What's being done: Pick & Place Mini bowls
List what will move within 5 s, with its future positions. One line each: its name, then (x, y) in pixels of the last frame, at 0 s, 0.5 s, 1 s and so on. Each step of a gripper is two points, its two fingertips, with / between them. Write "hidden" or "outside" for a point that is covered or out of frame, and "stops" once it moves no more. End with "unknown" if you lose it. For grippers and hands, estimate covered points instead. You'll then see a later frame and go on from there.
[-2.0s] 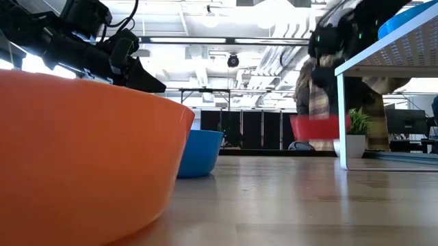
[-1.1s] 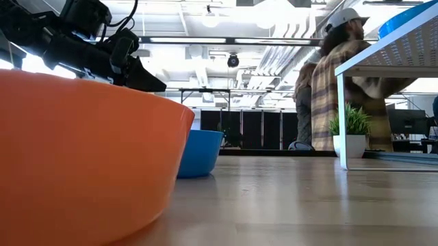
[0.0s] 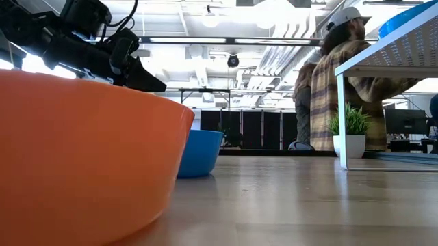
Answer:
robot's left gripper: (165, 87)/(165, 86) (165, 86)/(166, 85) (165, 87)/(165, 85) (165, 87)/(165, 85) (165, 87)/(165, 85) (165, 87)/(165, 85) (165, 87)/(165, 85) (165, 87)/(165, 85) (165, 87)/(165, 85) (163, 92)/(163, 90) (156, 81)/(156, 80)
robot's right gripper: outside outside outside outside outside outside outside outside outside (306, 9)/(306, 9) (286, 35)/(286, 35)

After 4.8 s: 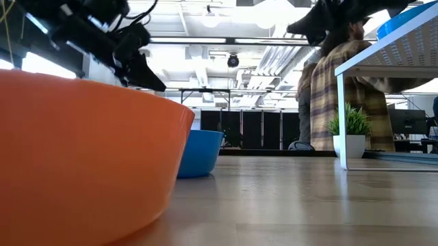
orange mini bowl: hidden hidden hidden hidden hidden (197, 65) (240, 111) (252, 135) (249, 142) (248, 148) (250, 150)
robot's left gripper: (164, 87)/(165, 86) (120, 74)/(118, 72) (64, 106)/(47, 99) (51, 130)/(29, 125) (43, 129)/(41, 129) (176, 68)/(176, 68) (226, 112)/(226, 112) (235, 133)/(235, 133) (235, 133)/(236, 132) (239, 121)/(239, 120) (235, 88)/(235, 88)
robot's right gripper: (287, 29)/(287, 29) (285, 33)/(285, 33) (285, 33)/(285, 33) (285, 42)/(285, 42) (284, 39)/(284, 39) (283, 37)/(283, 37) (283, 37)/(283, 37) (283, 38)/(283, 38) (284, 38)/(284, 38) (284, 39)/(284, 39) (284, 49)/(284, 49)

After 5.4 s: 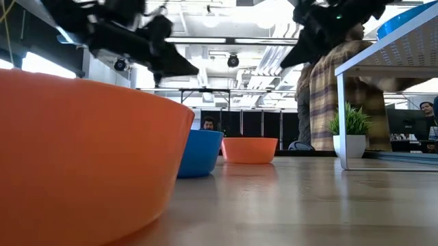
orange mini bowl: (250, 150) (250, 150) (250, 150) (250, 150) (248, 151) (244, 151) (244, 151) (243, 149) (240, 143) hidden hidden
robot's left gripper: (198, 71)/(198, 71) (171, 75)/(171, 75) stops
robot's right gripper: (281, 66)/(281, 66) (270, 87)/(272, 90) (255, 112)/(260, 115) (253, 143)/(261, 144) (254, 146)/(254, 147) (262, 105)/(262, 105) (248, 127)/(254, 132) (244, 147)/(248, 150) (246, 138)/(246, 138) (273, 62)/(273, 62) outside

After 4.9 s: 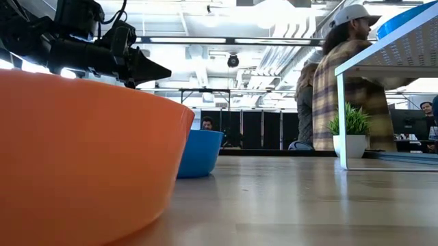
blue mini bowl: (177, 153) (177, 153) (177, 153) (177, 153) (177, 153) (177, 153) (177, 153) (177, 153) (177, 153) (177, 153) (212, 147)
robot's right gripper: outside outside outside outside outside outside outside outside (234, 54)/(235, 59) (199, 121)/(205, 128) (205, 149)/(206, 150)

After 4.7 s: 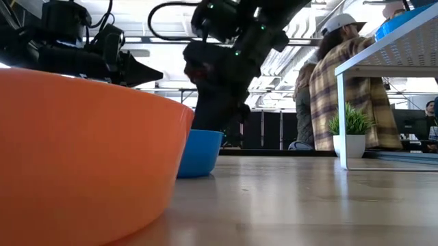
blue mini bowl: (177, 153) (230, 144) (288, 144) (323, 150) (328, 151) (328, 151) (328, 151) (328, 151) (324, 151) stops
robot's right gripper: (194, 133)/(200, 138) (222, 139)/(222, 140) (293, 140)/(293, 140) (339, 144)/(341, 144) (334, 129)/(341, 130) (332, 147)/(337, 147) (350, 127)/(349, 127) (345, 135)/(352, 137) (337, 141)/(337, 141) (331, 136)/(334, 137) (324, 147)/(329, 149)

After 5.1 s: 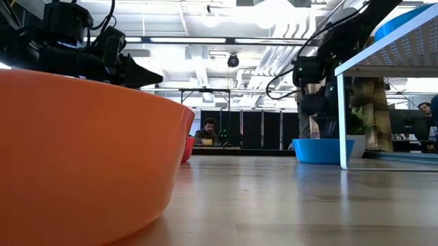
blue mini bowl: (323, 151) (319, 109) (328, 35) (372, 0) (404, 5) (411, 18) (411, 23) stops
red mini bowl: (168, 150) (168, 150) (168, 150) (168, 150) (168, 150) (168, 150) (168, 150) (168, 150) (168, 150) (172, 144) (179, 131)
robot's left gripper: (162, 78)/(162, 78) (162, 78)/(162, 78) (162, 77)/(162, 77) (162, 78)/(162, 78) (162, 78)/(162, 78) (162, 78)/(162, 78) (162, 78)/(162, 78) (173, 87)/(173, 87) (162, 110)/(164, 108) (149, 142)/(154, 138) (154, 140)/(155, 140)
robot's right gripper: (323, 150)/(327, 151) (323, 133)/(323, 133) (334, 38)/(334, 38) outside (420, 17)/(420, 17) (426, 30)/(426, 31) (427, 27)/(426, 33) (369, 9)/(369, 10) (312, 35)/(312, 35) (304, 40)/(304, 40) (301, 44)/(301, 44)

